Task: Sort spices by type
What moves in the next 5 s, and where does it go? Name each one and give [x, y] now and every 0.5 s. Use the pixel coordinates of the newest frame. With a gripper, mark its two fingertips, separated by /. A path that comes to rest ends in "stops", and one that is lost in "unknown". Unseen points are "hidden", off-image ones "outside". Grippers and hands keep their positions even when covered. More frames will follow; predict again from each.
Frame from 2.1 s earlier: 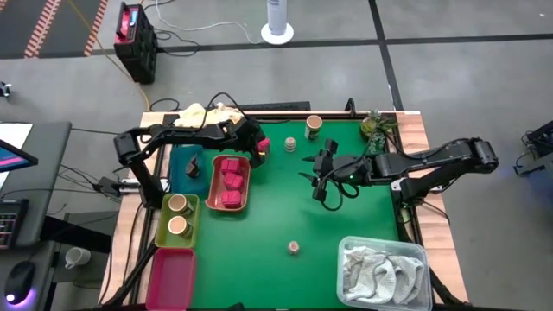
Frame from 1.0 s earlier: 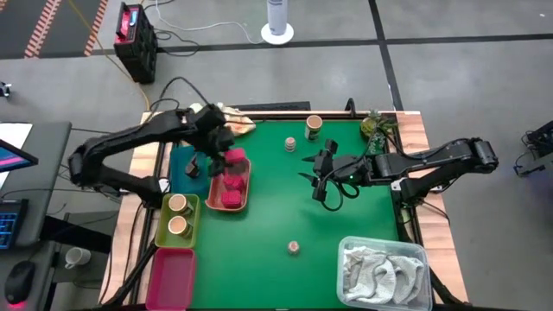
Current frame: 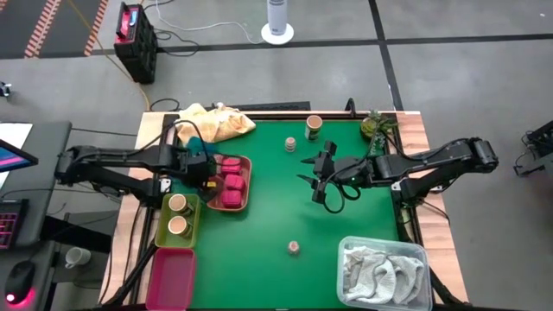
pink spice box: [213, 175] [218, 178] [219, 179] stops
robot's left gripper: [203, 181]/[210, 188] [207, 178]/[215, 185] [207, 178]/[215, 185] [210, 179]/[219, 183] [213, 184]/[222, 190] [216, 179]/[227, 190] [236, 177]/[241, 194] [251, 213]/[250, 233] [275, 226]/[273, 245] [295, 227]/[291, 245] [299, 240]/[294, 258]
robot's right gripper: [297, 175]/[301, 161] [297, 175]/[300, 161] [297, 174]/[300, 161] [297, 175]/[300, 161] [297, 175]/[300, 161] [297, 175]/[300, 161] [292, 179]/[295, 166] [295, 179]/[298, 165] [304, 175]/[307, 162] [315, 163]/[320, 151] [315, 164]/[320, 151]

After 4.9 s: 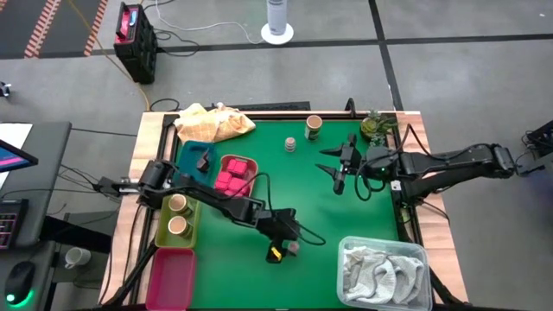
small clear spice shaker: [293, 248] [293, 248] [286, 246] [224, 261] [179, 264] stops
robot's left gripper: [299, 239]/[294, 256] [299, 244]/[293, 259] [290, 246]/[287, 255] [230, 258]/[228, 269] [184, 264]/[184, 275] [182, 258]/[184, 269] [182, 257]/[183, 270] [178, 256]/[180, 270] [194, 229]/[197, 242] [208, 208]/[211, 221] [206, 204]/[210, 218]
robot's right gripper: [315, 164]/[320, 151] [315, 164]/[320, 151] [315, 166]/[319, 153] [315, 168]/[319, 155] [315, 167]/[319, 154] [315, 167]/[319, 154] [315, 167]/[319, 154] [314, 166]/[318, 153] [292, 147]/[299, 137] [277, 153]/[284, 142] [280, 146]/[291, 135]

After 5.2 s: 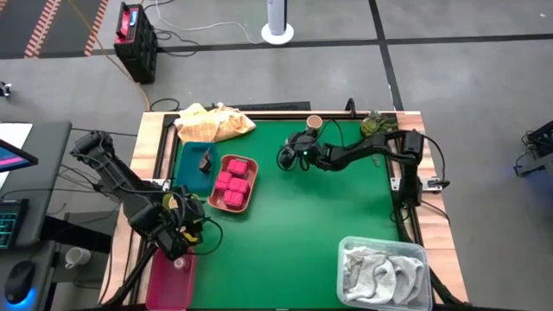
small clear spice shaker: hidden hidden hidden hidden hidden [294, 150] [290, 153] [286, 165] [285, 172] [279, 169] [270, 177]
robot's left gripper: [206, 204]/[210, 217] [205, 203]/[209, 217] [205, 203]/[209, 217] [205, 204]/[209, 217] [204, 205]/[208, 218] [205, 201]/[209, 214] [205, 203]/[209, 216] [204, 205]/[208, 217] [204, 205]/[208, 218] [212, 202]/[214, 216] [241, 187]/[243, 201]
robot's right gripper: [280, 146]/[291, 136] [282, 144]/[288, 139] [280, 152]/[284, 146] [277, 162]/[282, 154] [281, 163]/[287, 152] [290, 151]/[300, 145] [288, 158]/[298, 153] [284, 176]/[290, 165] [286, 183]/[293, 169] [285, 179]/[288, 170] [265, 181]/[267, 169]

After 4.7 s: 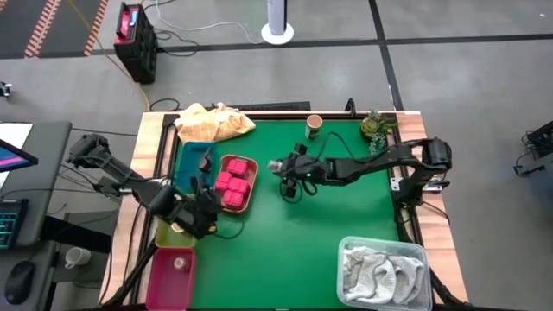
small clear spice shaker: [276, 167] [267, 183] [268, 182] [269, 180] [269, 180] [269, 180] [266, 180] [232, 200] [191, 250] hidden hidden
robot's left gripper: [220, 194]/[223, 207] [251, 182]/[253, 196] [256, 174]/[262, 191] [263, 175]/[270, 189] [264, 173]/[271, 187] [269, 174]/[273, 184] [268, 175]/[271, 184] [241, 184]/[244, 195] [187, 249]/[188, 260] [164, 269]/[165, 280] [167, 268]/[170, 282]
robot's right gripper: [275, 172]/[278, 162] [263, 188]/[265, 175] [264, 185]/[266, 173] [266, 184]/[269, 172] [265, 183]/[269, 171] [265, 184]/[269, 172] [263, 188]/[268, 171] [266, 187]/[273, 165] [271, 175]/[279, 155] [270, 172]/[279, 152] [270, 170]/[279, 150]

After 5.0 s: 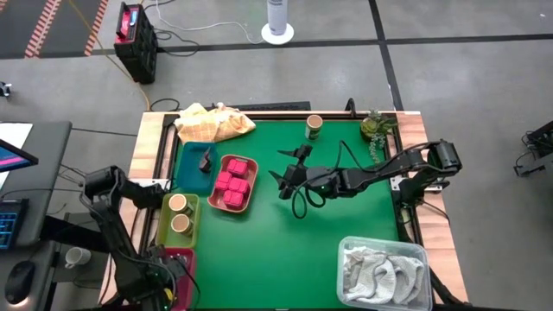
spice jar with wooden lid: [313, 127] [313, 127] [313, 127] [311, 128] [309, 129] [306, 130] [305, 130] [304, 133] [297, 149] [293, 157] [293, 158]
robot's left gripper: [167, 268]/[170, 282] [170, 257]/[174, 274] [205, 225]/[208, 242] [221, 214]/[221, 231] [219, 216]/[219, 233] [216, 216]/[216, 233] [215, 216]/[215, 233] [215, 217]/[215, 234] [212, 217]/[212, 234] [211, 218]/[212, 234] [209, 224]/[210, 241]
robot's right gripper: [270, 170]/[279, 150] [277, 164]/[287, 144] [296, 139]/[309, 125] [303, 125]/[318, 116] [305, 125]/[320, 117] [303, 140]/[316, 129] [297, 134]/[311, 124] [295, 130]/[309, 121] [289, 145]/[301, 134] [288, 159]/[299, 144] [300, 172]/[310, 157]

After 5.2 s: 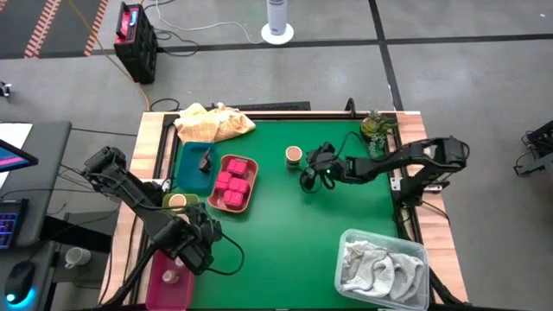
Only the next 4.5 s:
spice jar with wooden lid: [293, 158] [286, 160] [280, 168] [276, 189] [276, 197] [275, 196] [270, 198] [267, 200] [257, 201] [213, 210]
robot's left gripper: [210, 224]/[211, 242] [210, 223]/[210, 240] [217, 214]/[220, 231] [251, 196]/[255, 213] [269, 185]/[271, 208] [274, 179]/[276, 202] [268, 186]/[268, 208] [270, 191]/[269, 209] [260, 193]/[259, 211] [212, 207]/[216, 225]
robot's right gripper: [296, 170]/[306, 155] [279, 167]/[287, 152] [277, 174]/[283, 160] [270, 196]/[273, 180] [269, 206]/[271, 188] [266, 207]/[268, 189] [259, 208]/[262, 190] [259, 211]/[261, 192] [266, 210]/[268, 189] [274, 201]/[278, 181]

